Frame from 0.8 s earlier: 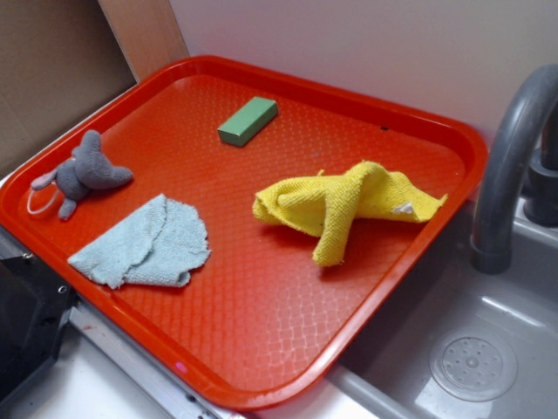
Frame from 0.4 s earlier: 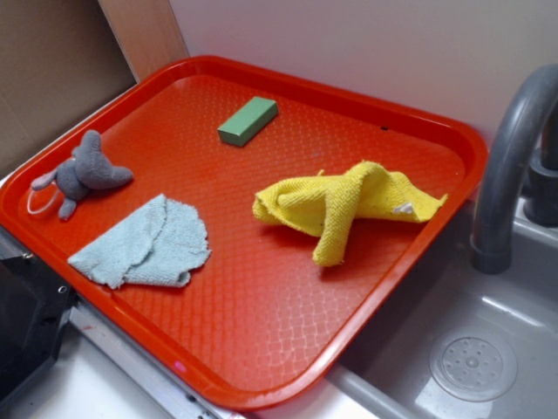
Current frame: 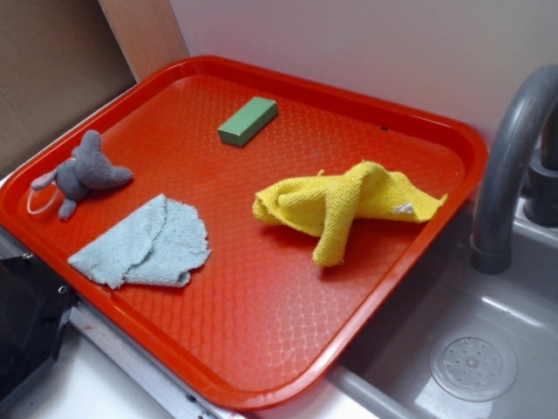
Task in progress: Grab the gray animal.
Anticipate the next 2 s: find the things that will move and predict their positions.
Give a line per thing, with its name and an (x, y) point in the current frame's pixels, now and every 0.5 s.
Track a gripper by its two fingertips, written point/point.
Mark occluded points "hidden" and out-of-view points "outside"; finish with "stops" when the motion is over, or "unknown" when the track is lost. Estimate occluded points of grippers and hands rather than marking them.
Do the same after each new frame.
gray plush mouse: (84, 174) (84, 174) (84, 174) (76, 181) (72, 186)
robot's right gripper: outside (63, 74)/(45, 116) (91, 125)/(81, 167) (106, 163)/(97, 204) (103, 170)/(98, 202)

